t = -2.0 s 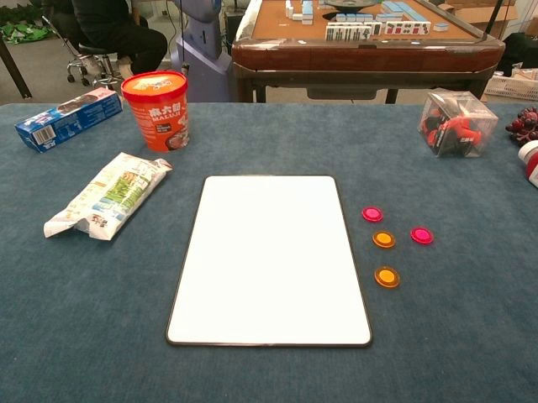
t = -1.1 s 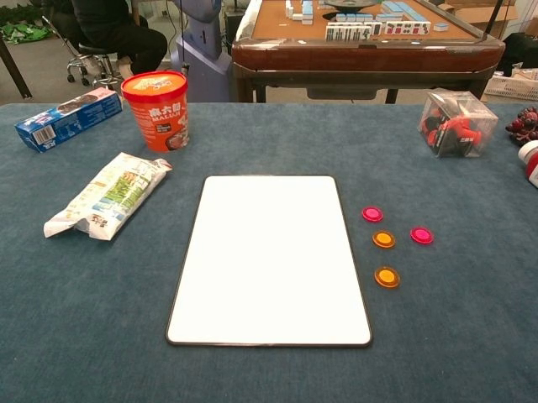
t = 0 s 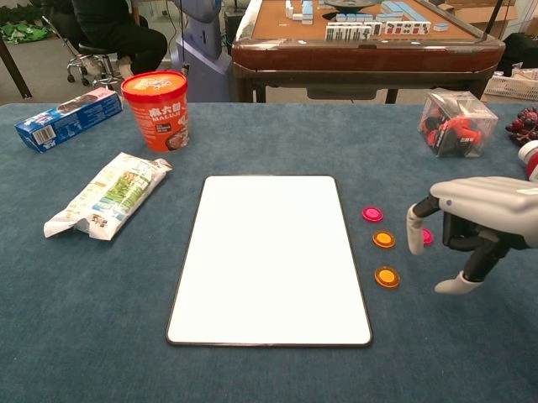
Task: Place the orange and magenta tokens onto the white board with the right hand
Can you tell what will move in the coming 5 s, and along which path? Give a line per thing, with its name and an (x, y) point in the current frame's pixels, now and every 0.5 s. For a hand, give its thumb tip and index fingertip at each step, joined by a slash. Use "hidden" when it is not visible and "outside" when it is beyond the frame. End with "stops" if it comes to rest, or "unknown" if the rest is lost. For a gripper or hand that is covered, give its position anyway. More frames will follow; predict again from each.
orange token: (387, 277) (387, 277) (387, 277) (387, 277) (386, 277) (384, 278) (386, 260) (341, 255) (333, 277) (332, 285) (332, 285)
right robot hand: (437, 289)/(417, 252) (417, 290)/(399, 257) (406, 291)/(389, 258) (399, 289)/(385, 262) (393, 287)/(382, 265) (392, 287)/(381, 266) (393, 270)/(382, 249) (349, 265)/(337, 242) (351, 268)/(336, 239) (390, 256)/(377, 228) (410, 249)/(398, 222)

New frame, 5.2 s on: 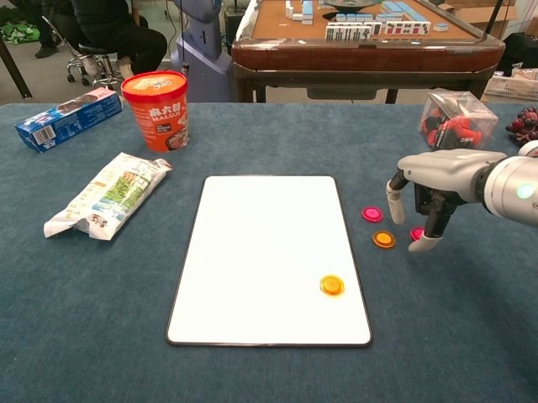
orange token: (384, 239) (384, 239) (384, 239) (385, 239) (386, 238) (367, 225) (310, 234) (288, 258) (285, 286) (286, 291) (286, 291)
right robot hand: (411, 249)/(399, 222) (397, 248)/(380, 219) (391, 251)/(376, 224) (388, 250)/(376, 227) (388, 249)/(380, 229) (370, 235)/(360, 215) (315, 247)/(303, 223) (294, 272)/(279, 246) (295, 289)/(276, 258) (370, 252)/(353, 223) (444, 243)/(427, 215)

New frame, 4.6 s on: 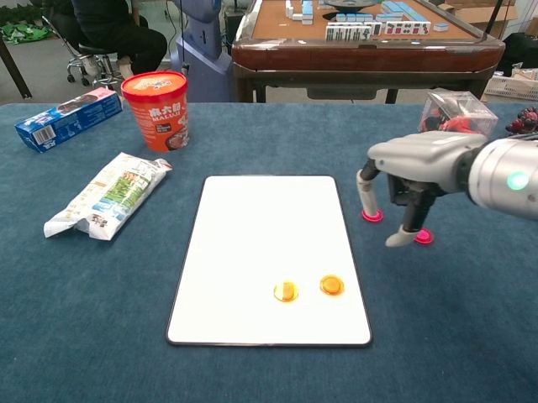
magenta token: (422, 236) (422, 236) (422, 236) (422, 236) (422, 235) (421, 234) (408, 213) (352, 196) (326, 211) (316, 224) (316, 224)
right robot hand: (388, 243)/(372, 214) (458, 243)/(441, 215) (444, 244)/(430, 217) (432, 249)/(418, 222) (428, 247)/(416, 224) (424, 244)/(415, 225) (411, 223)/(402, 205) (355, 206)/(348, 188) (330, 211)/(319, 185) (343, 214)/(328, 184) (378, 214)/(364, 186)

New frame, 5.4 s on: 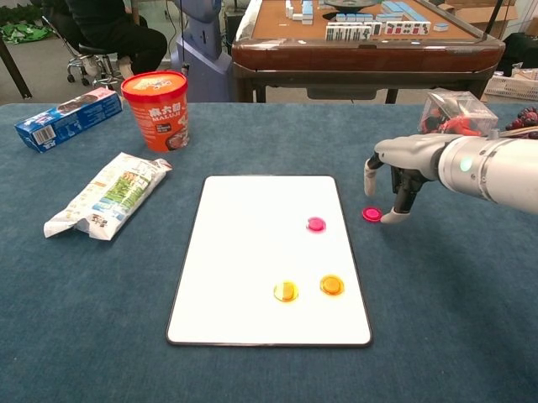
magenta token: (372, 214) (372, 214) (372, 214) (373, 217) (361, 201) (340, 186) (297, 197) (285, 209) (283, 221) stops
right robot hand: (382, 220)/(370, 194) (379, 223)/(367, 200) (379, 225)/(369, 204) (378, 226)/(371, 208) (367, 210)/(360, 192) (345, 196)/(338, 178) (302, 208)/(297, 189) (290, 218)/(284, 198) (288, 226)/(280, 202) (319, 208)/(309, 182) (361, 183)/(351, 155)

